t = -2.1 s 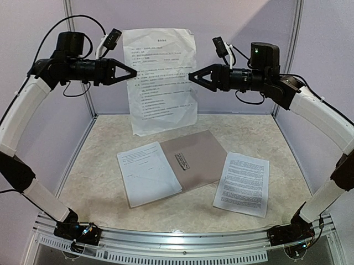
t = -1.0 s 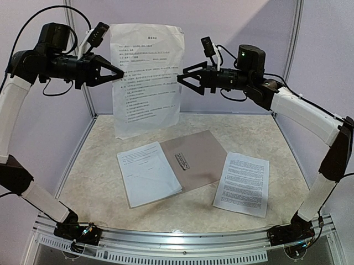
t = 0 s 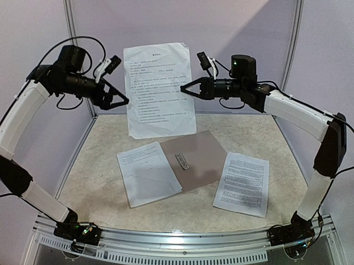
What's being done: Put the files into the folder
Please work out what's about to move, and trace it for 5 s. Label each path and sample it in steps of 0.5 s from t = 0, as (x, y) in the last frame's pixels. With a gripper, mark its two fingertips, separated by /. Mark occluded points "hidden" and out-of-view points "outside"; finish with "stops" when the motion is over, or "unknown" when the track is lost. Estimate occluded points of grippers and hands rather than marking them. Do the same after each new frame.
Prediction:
white sheet with Chinese text: (160, 92) (169, 122) (179, 149) (182, 152) (186, 146) (181, 146) (176, 147) (175, 150) (178, 154) (177, 156) (170, 152)
robot's left gripper: (118, 93)/(128, 101) (104, 161)/(113, 173) (110, 178)/(118, 188) (112, 179)/(119, 189) (112, 179)/(119, 189) (112, 179)/(119, 189) (112, 179)/(120, 189) (113, 179)/(121, 189) (114, 179)/(120, 188) (116, 180)/(119, 191) (117, 180)/(120, 189)
robot's right gripper: (182, 89)/(182, 89) (185, 130)/(185, 130) (189, 144)/(189, 144) (193, 143)/(193, 143) (197, 141)/(197, 141) (191, 141)/(191, 141) (187, 143)/(187, 143) (181, 145)/(182, 145) (188, 150)/(191, 150) (189, 157)/(190, 157) (180, 151)/(180, 151)

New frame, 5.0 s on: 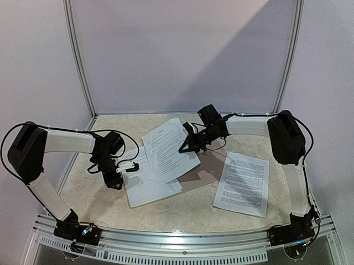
white sheet with Chinese text: (169, 152) (166, 158) (166, 164) (165, 166) (162, 165) (158, 161) (153, 156) (148, 166) (147, 165) (147, 164) (145, 156)
robot's left gripper: (117, 180)/(120, 189) (117, 180)/(121, 189) (119, 181)/(123, 189) (119, 184)/(122, 193) (119, 184)/(121, 193) (119, 184)/(122, 193) (119, 184)/(122, 193) (119, 184)/(122, 193) (119, 184)/(122, 191) (119, 184)/(122, 191) (113, 189)/(114, 197)
robot's right gripper: (180, 151)/(180, 151) (174, 156)/(174, 156) (177, 169)/(178, 169) (178, 168)/(181, 169) (178, 175)/(179, 175) (170, 173)/(170, 173) (166, 163)/(166, 163) (159, 174)/(160, 174) (158, 174)/(158, 174) (158, 173)/(158, 173) (157, 165)/(157, 165)

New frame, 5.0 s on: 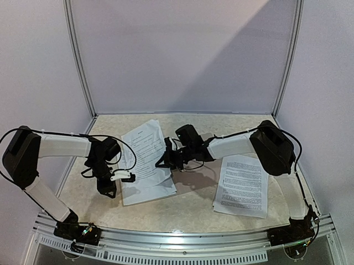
white sheet with Chinese text: (145, 156) (142, 160) (143, 164) (146, 166) (147, 167) (151, 169) stops
robot's left gripper: (113, 190)/(114, 198) (113, 190)/(114, 198) (114, 192)/(116, 198) (120, 196)/(118, 212) (126, 195)/(123, 211) (129, 190)/(127, 206) (128, 190)/(127, 206) (128, 190)/(126, 206) (116, 188)/(116, 200) (119, 182)/(120, 192) (119, 182)/(120, 192)
robot's right gripper: (156, 166)/(156, 166) (152, 171)/(152, 171) (160, 175)/(164, 176) (167, 178)/(168, 178) (168, 179)/(168, 179) (169, 186)/(169, 186) (169, 189)/(169, 189) (168, 181)/(175, 182) (171, 173)/(172, 173) (165, 171)/(165, 171) (165, 173)/(168, 174)

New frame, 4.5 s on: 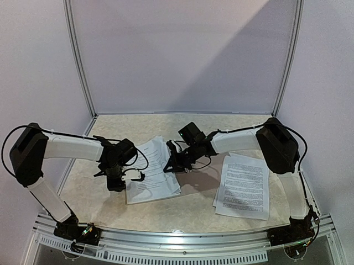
white sheet with Chinese text: (150, 168) (151, 171) (151, 171) (149, 171) (150, 172) (150, 173) stops
white sheet with dense text: (243, 188) (243, 188) (243, 188) (243, 188) (244, 188) (244, 188) (243, 190) (243, 195) (243, 197) stops
robot's left gripper: (119, 182)/(120, 192) (119, 182)/(120, 192) (122, 184)/(123, 193) (123, 186)/(124, 193) (123, 187)/(124, 195) (127, 195)/(125, 211) (129, 199)/(127, 210) stops
robot's right gripper: (164, 171)/(164, 171) (166, 173)/(169, 174) (166, 178)/(167, 178) (162, 180)/(162, 180) (162, 179)/(166, 181) (168, 184)/(170, 185) (168, 187)/(168, 187) (165, 189)/(165, 189) (164, 191)/(165, 191) (169, 190)/(172, 190) (171, 194)/(172, 194)

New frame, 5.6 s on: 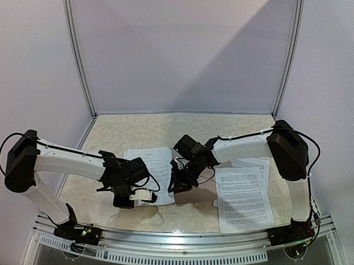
robot's left gripper: (130, 198)/(129, 208) (125, 168)/(127, 176) (109, 166)/(112, 171) (114, 166)/(117, 170) (114, 167)/(117, 171) (113, 166)/(116, 170) (111, 159)/(115, 164) (118, 150)/(123, 157) (142, 153)/(147, 162) (155, 158)/(160, 168) (154, 164)/(159, 173)
robot's right gripper: (169, 191)/(173, 192) (172, 166)/(177, 167) (176, 164)/(176, 164) (169, 165)/(169, 165) (163, 166)/(164, 166) (171, 162)/(172, 162) (167, 159)/(170, 159) (189, 154)/(196, 154) (189, 168)/(194, 168) (179, 175)/(182, 175) (180, 177)/(181, 178)

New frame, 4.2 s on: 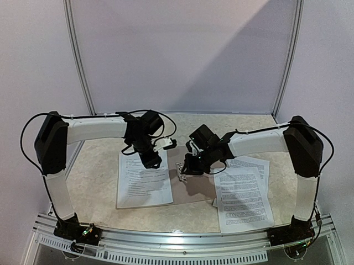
robot's left gripper: (153, 157)/(157, 167) (154, 164)/(159, 173) (154, 164)/(159, 174) (154, 165)/(159, 175) stops
robot's right gripper: (182, 172)/(185, 173) (179, 176)/(180, 177) (180, 177)/(181, 178) (180, 177)/(182, 177) (183, 178)/(185, 178) (182, 179)/(182, 179) (180, 179)/(181, 179) (181, 180)/(182, 180) stops

